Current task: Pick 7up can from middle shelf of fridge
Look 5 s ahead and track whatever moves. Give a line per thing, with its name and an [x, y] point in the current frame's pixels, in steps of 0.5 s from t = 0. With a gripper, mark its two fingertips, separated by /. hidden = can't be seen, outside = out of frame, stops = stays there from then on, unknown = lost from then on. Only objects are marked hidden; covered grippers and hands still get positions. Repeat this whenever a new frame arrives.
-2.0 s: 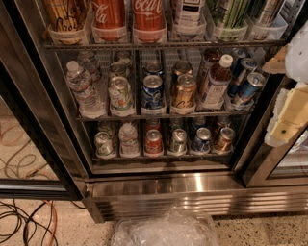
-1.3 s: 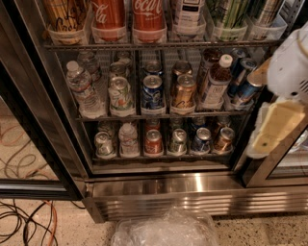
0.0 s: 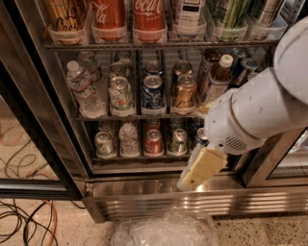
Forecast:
robot gripper with yellow fingers: [180, 188]/[193, 112] [158, 188]/[184, 117] [132, 184]/[167, 117] [117, 180]/[154, 115] [115, 173]/[154, 112] [105, 155]/[157, 106] [92, 131]/[154, 98] [80, 120]/[148, 95] [74, 112]/[146, 93] [73, 105]/[146, 94] [72, 91]/[144, 98]

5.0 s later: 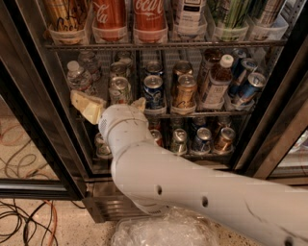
robot gripper with yellow fingers: [72, 91]/[144, 98] [70, 75]/[140, 97] [68, 74]/[138, 98] [66, 79]/[136, 100] [65, 85]/[135, 102] [73, 91]/[142, 103] [82, 98]/[149, 103] [91, 102]/[157, 104] [93, 103]/[159, 105] [92, 100]/[154, 102] [95, 99]/[148, 101]

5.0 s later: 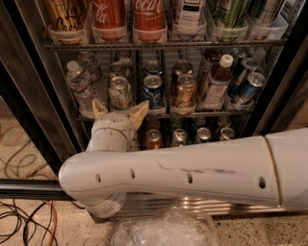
white and green 7up can: [121, 95] [121, 95] [121, 95] [121, 95] [121, 95] [122, 94] [123, 93] [123, 92] [123, 92] [123, 90] [123, 83]
robot gripper with yellow fingers: [95, 99]/[148, 101] [102, 98]/[142, 100] [105, 96]/[141, 98] [106, 96]/[142, 97] [106, 97]/[142, 97] [108, 94]/[142, 94] [108, 91]/[141, 91] [108, 89]/[140, 89] [108, 88]/[140, 88] [108, 87]/[139, 86] [107, 81]/[140, 80]

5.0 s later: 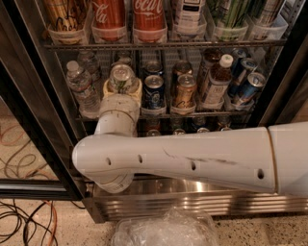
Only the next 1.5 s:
white and green 7up can: [123, 83] [122, 92] [121, 100] [120, 106]
robot gripper with yellow fingers: [107, 81]/[140, 80] [104, 89]/[138, 89] [102, 98]/[137, 99] [100, 104]/[136, 105]

